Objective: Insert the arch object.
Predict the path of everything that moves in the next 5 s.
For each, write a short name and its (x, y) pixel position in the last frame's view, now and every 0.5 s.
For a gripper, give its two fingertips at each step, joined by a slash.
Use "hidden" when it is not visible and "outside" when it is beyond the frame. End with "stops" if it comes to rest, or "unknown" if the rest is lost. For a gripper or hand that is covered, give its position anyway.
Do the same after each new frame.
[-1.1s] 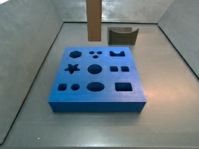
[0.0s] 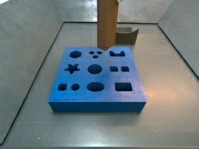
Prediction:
brown arch peg: (108, 18) (108, 20) (110, 24) (112, 29) (115, 30) (116, 30) (119, 30) (123, 33) (126, 38) (126, 39) (123, 41)
gripper: (120, 1)/outside (120, 5)/(110, 1) (119, 10)/(113, 6) (119, 22)/(117, 17) (124, 23)/(123, 17) (126, 24)/(125, 19) (128, 24)/(127, 19) (134, 26)/(133, 20) (138, 34)/(136, 28) (138, 34)/(137, 28) (133, 37)/(132, 32)

